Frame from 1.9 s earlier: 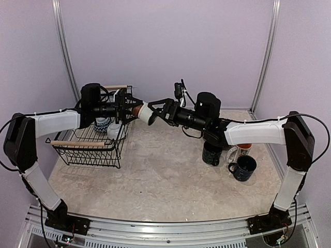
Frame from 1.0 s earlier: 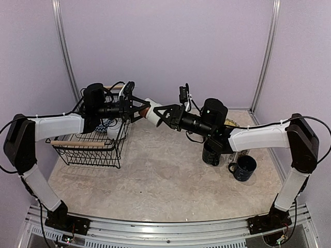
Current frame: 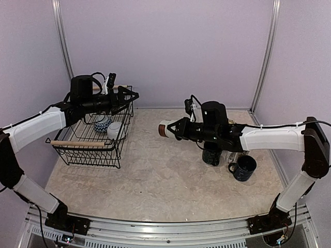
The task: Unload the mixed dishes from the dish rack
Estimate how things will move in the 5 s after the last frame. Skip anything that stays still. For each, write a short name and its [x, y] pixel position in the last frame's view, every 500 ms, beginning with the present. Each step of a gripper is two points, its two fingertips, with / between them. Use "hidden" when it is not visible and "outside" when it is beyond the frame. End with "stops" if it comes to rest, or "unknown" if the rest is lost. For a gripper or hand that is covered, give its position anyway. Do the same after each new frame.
white cup with brown base: [170, 129] [187, 142] [190, 144] [193, 145] [195, 150] stops
robot's left gripper: [129, 104]/[138, 96] [128, 107]/[138, 98] [128, 108]/[138, 99] [127, 108]/[138, 100] [127, 109]/[137, 101] [126, 108]/[136, 99] [113, 105]/[125, 94] [103, 116]/[117, 106] [101, 127]/[115, 117] [92, 118]/[107, 110] [96, 115]/[112, 113]
robot's right gripper: [168, 128]/[168, 128] [181, 141]/[181, 141] [184, 145]/[184, 145] [186, 147]/[186, 147] [187, 148]/[190, 148] [184, 145]/[192, 143] [182, 135]/[195, 133] [187, 137]/[202, 135] [190, 137]/[205, 135] [196, 132]/[212, 130] [201, 136]/[218, 134]

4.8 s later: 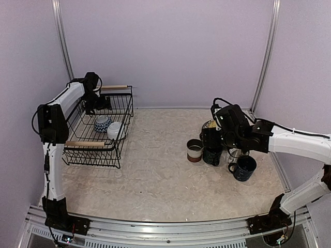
blue and red patterned bowl: [102, 124] [102, 124] [102, 124] [102, 124] [100, 117] [100, 107] [106, 103] [119, 99] [133, 97] [143, 99] [148, 105]
robot's left gripper: [96, 114]/[111, 110] [96, 120]/[109, 118] [98, 119]/[106, 118] [98, 119]/[106, 118] [95, 113]/[103, 112] [91, 97]/[99, 94] [98, 99]/[106, 97] [107, 92]/[116, 88] [124, 92]/[132, 89] [133, 91]/[140, 88] [138, 92]/[144, 90]
robot's right gripper: [200, 136]/[217, 134] [200, 134]/[218, 133] [200, 134]/[217, 132] [199, 134]/[217, 133] [195, 137]/[212, 135] [186, 132]/[203, 130] [169, 127]/[186, 127] [153, 101]/[163, 108] [152, 92]/[151, 105] [152, 84]/[146, 94] [148, 94]/[148, 95]

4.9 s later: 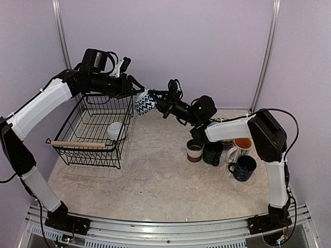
blue and red patterned bowl: [146, 102] [165, 132] [185, 161] [207, 178] [216, 181] stops
robot's left gripper: [137, 93]/[144, 90] [120, 89]/[134, 85] [102, 96]/[116, 91] [98, 93]/[110, 85] [98, 94]/[110, 86] [100, 102]/[113, 94] [99, 115]/[112, 104] [103, 128]/[114, 116] [103, 131]/[112, 117] [105, 134]/[114, 121] [108, 136]/[117, 123]
robot's right gripper: [148, 93]/[148, 94] [152, 107]/[152, 108] [167, 161]/[168, 161] [199, 184]/[200, 183] [205, 189]/[209, 187] [196, 191]/[213, 185] [194, 182]/[214, 177] [194, 177]/[215, 174] [194, 175]/[214, 172] stops

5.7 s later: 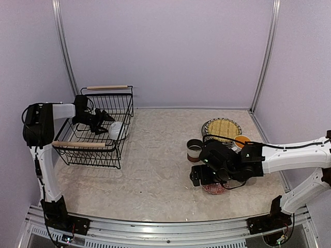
white bowl: [118, 131] [118, 130] [119, 130] [119, 130] [119, 129] [119, 127] [117, 124] [108, 117] [108, 93] [124, 89] [134, 100]
robot's left gripper: [108, 131]/[114, 121] [108, 132]/[116, 119] [110, 138]/[120, 124] [111, 136]/[120, 122] [112, 137]/[119, 122] [112, 133]/[116, 123] [110, 132]/[114, 122] [100, 123]/[105, 114] [98, 98]/[103, 90] [111, 92]/[118, 89] [121, 99]/[129, 101]
robot's right gripper: [190, 177]/[210, 174] [188, 175]/[208, 173] [187, 175]/[207, 173] [185, 175]/[205, 172] [185, 176]/[205, 173] [186, 176]/[206, 173] [186, 176]/[206, 173] [185, 172]/[206, 169] [174, 155]/[196, 151] [165, 128]/[185, 127] [158, 115]/[172, 119]

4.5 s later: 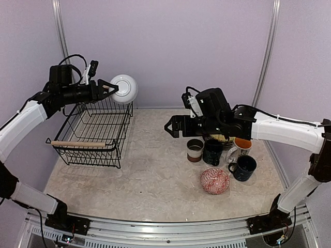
white bowl: [124, 89] [134, 99] [139, 112] [148, 123] [152, 125] [153, 121] [155, 116] [168, 122] [194, 153] [211, 171] [217, 176]
robot's left gripper: [111, 92]/[118, 89] [121, 99]/[129, 101] [126, 109]/[136, 117] [135, 116]/[144, 127] [139, 118]/[143, 128] [141, 115]/[141, 122] [144, 113]/[140, 119] [130, 101]/[129, 103] [115, 93]/[122, 92] stops
robot's right gripper: [165, 128]/[185, 127] [158, 115]/[172, 119] [164, 117]/[176, 131] [164, 108]/[176, 110] [171, 124]/[169, 122] [167, 124]/[159, 123] [159, 117]/[158, 117] [160, 117]/[160, 117] [182, 160]/[182, 159] [204, 178]/[205, 177] [203, 181]/[203, 181]

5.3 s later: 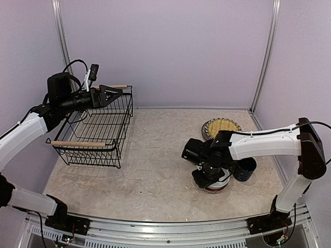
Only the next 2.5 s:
robot's left gripper: [114, 94]/[122, 92] [112, 93]/[122, 90] [101, 83]/[113, 78] [60, 61]/[72, 52] [31, 59]/[42, 48] [31, 59]/[42, 49]
robot's right gripper: [202, 184]/[205, 182] [198, 182]/[213, 176] [186, 153]/[208, 146] [195, 87]/[221, 83] [235, 49]/[259, 53] [240, 49]/[264, 53]

